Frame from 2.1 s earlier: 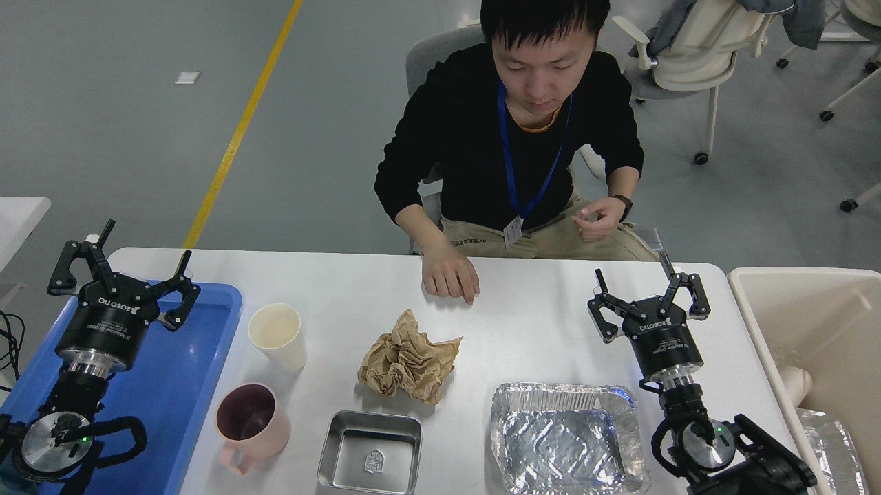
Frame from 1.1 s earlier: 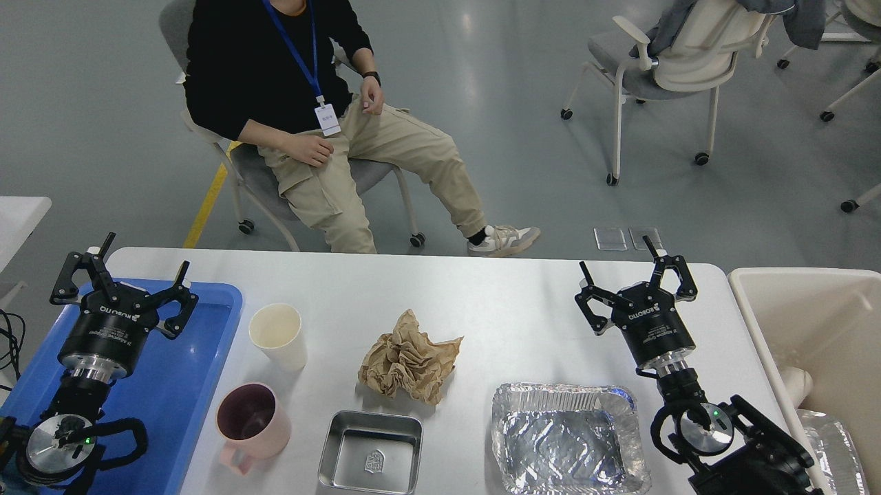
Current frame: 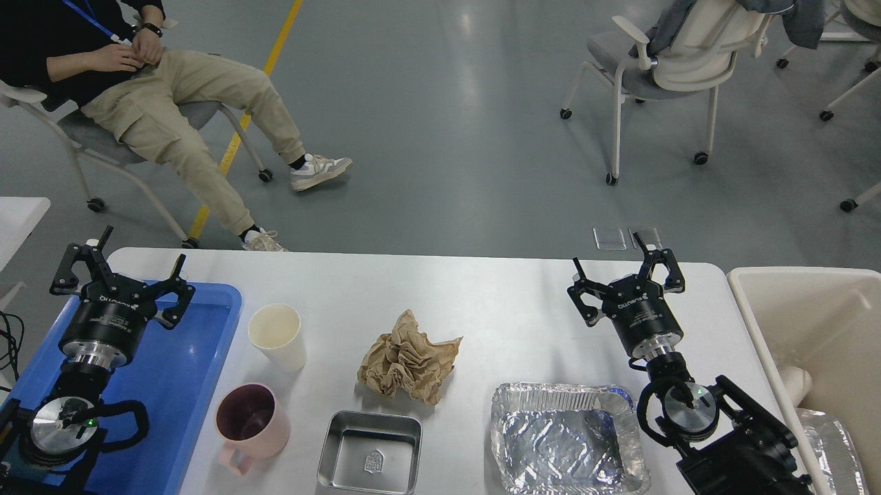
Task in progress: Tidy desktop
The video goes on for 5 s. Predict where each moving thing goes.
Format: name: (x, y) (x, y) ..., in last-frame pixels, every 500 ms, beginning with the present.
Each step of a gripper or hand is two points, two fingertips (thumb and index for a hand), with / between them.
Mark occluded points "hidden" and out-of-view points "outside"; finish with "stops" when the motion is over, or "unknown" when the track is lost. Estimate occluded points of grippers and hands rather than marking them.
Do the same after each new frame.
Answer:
hand on the left: (136, 51)/(142, 65) (30, 51)/(34, 63) outside outside outside outside outside outside outside outside outside
hand on the right: (135, 49)/(139, 59) (37, 44)/(41, 52) (1, 49)/(3, 59) outside outside outside outside outside outside outside outside
robot's left gripper: (115, 225)/(179, 251) (132, 233)/(192, 261) (121, 231)/(184, 259) (112, 231)/(176, 258) (54, 219)/(105, 265) (32, 249)/(44, 302) outside outside outside outside outside
robot's right gripper: (629, 230)/(575, 253) (627, 229)/(573, 252) (624, 231)/(570, 253) (619, 228)/(565, 250) (602, 233)/(548, 254) (601, 234)/(547, 255) (602, 236)/(549, 258) (602, 237)/(548, 258) (589, 246)/(535, 266) (585, 269)/(532, 288) (586, 280)/(533, 299)

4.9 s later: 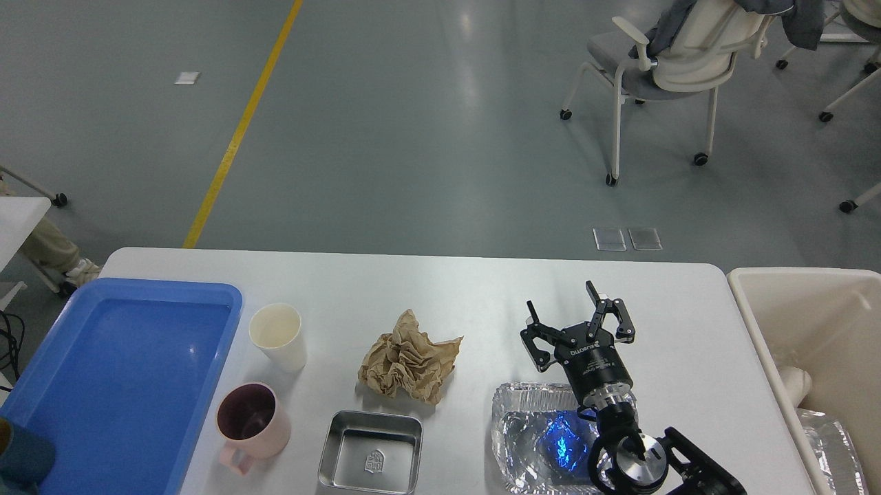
pink mug: (252, 426) (252, 426) (252, 426) (252, 426) (252, 426) (252, 426) (253, 426) (253, 425) (248, 421) (211, 393) (103, 370)
robot's left gripper: outside outside (37, 235)/outside (180, 306)/(132, 292) (258, 393)/(233, 348) (269, 402)/(247, 359) (274, 402)/(258, 368) (259, 389)/(259, 388) (246, 388)/(245, 387) (207, 357)/(206, 355) (94, 335)/(92, 333)

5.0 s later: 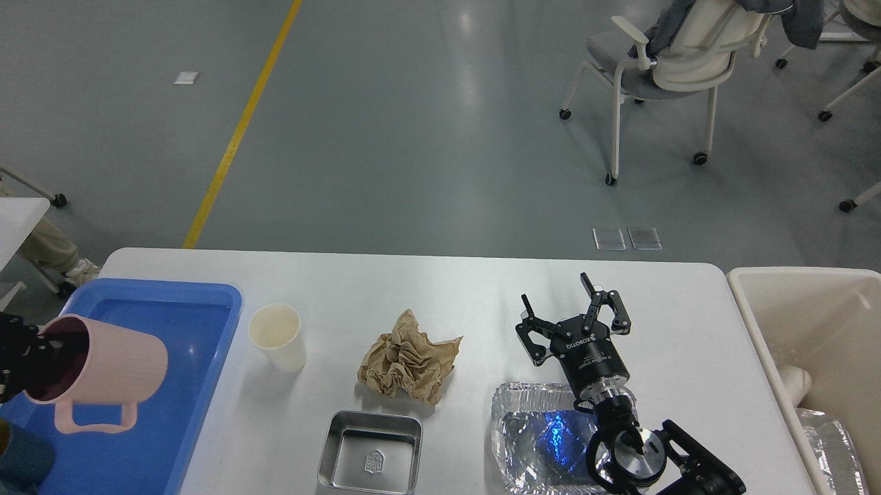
pink mug: (98, 368) (3, 404) (20, 400) (79, 440) (116, 440) stops
robot's left gripper: (89, 334)/(86, 332) outside (14, 369)/(11, 366) (79, 416)/(76, 412) (113, 430)/(80, 393) (101, 326)/(48, 321) (116, 374)/(61, 403) (32, 387)/outside (32, 298)/outside (93, 258)/(34, 243) (261, 316)/(240, 262)

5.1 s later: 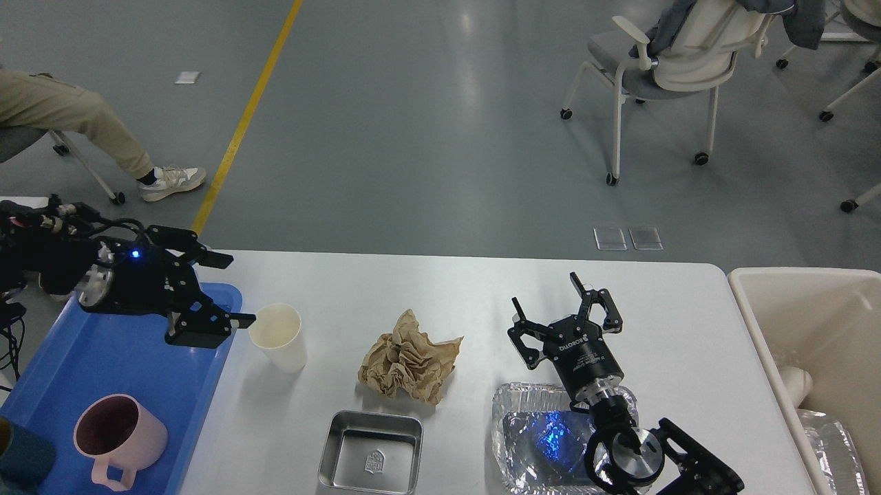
robot's left gripper: (274, 324)/(256, 269) (355, 406)/(358, 343) (375, 475)/(387, 412) outside/(390, 437) outside/(399, 454) outside/(393, 463) outside/(382, 485) outside/(375, 477) outside/(382, 494) outside outside

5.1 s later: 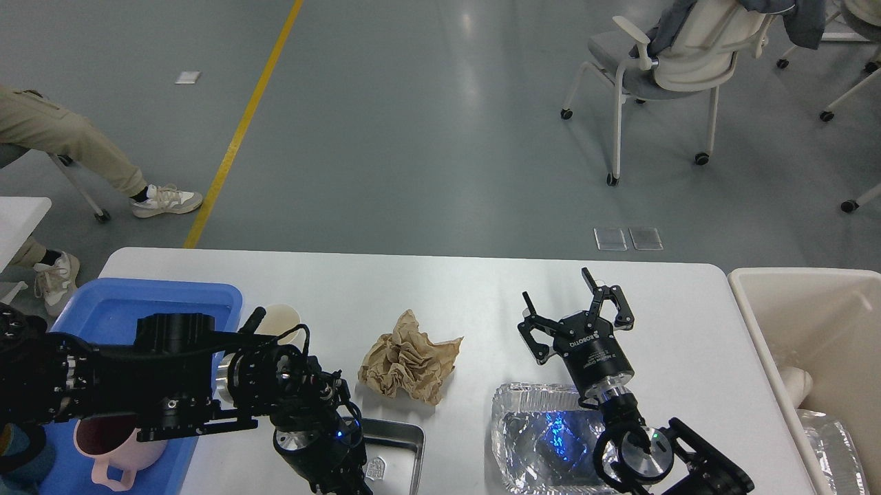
small square steel tray: (372, 461) (360, 449) (365, 438) stops
robot's left gripper: outside (359, 489)/(359, 489) (370, 463)/(370, 463) (375, 460)/(376, 454) (390, 348)/(368, 306) (274, 235)/(232, 229) (134, 226)/(82, 246) (128, 260)/(87, 294) (82, 319)/(36, 360) (85, 295)/(47, 337) (90, 280)/(39, 307)
robot's right gripper: (578, 264)/(524, 287) (578, 262)/(525, 285) (578, 262)/(525, 284) (578, 262)/(525, 284) (580, 267)/(527, 289) (589, 273)/(537, 295) stops

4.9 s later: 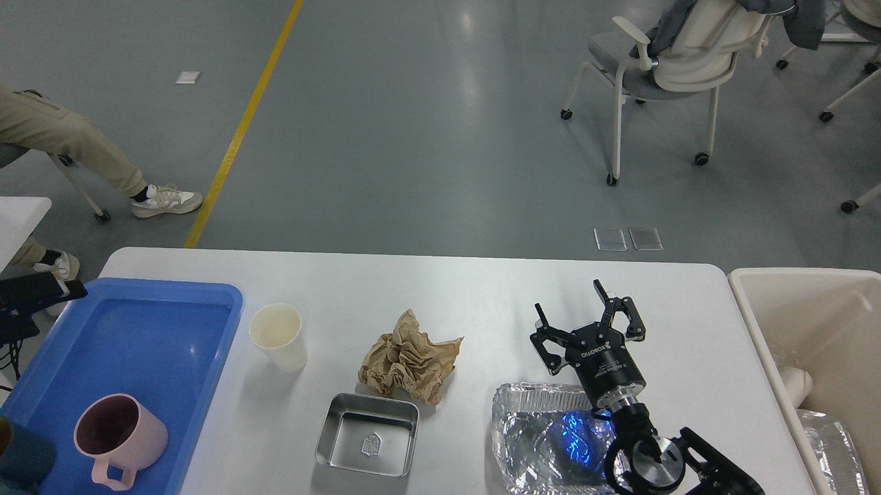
small square steel tray: (366, 436) (366, 436) (366, 436) (366, 436) (366, 436) (366, 436) (366, 436) (366, 432) (364, 427) (347, 416) (366, 411)
robot's left gripper: (84, 285)/(38, 320) (196, 274)/(144, 266) (352, 353)/(317, 310) (409, 462)/(388, 404) (393, 492)/(377, 433) (381, 486)/(367, 429) (371, 487)/(360, 434) (363, 486)/(359, 446) (351, 465)/(351, 455) (343, 455)/(343, 455) (369, 454)/(369, 453)

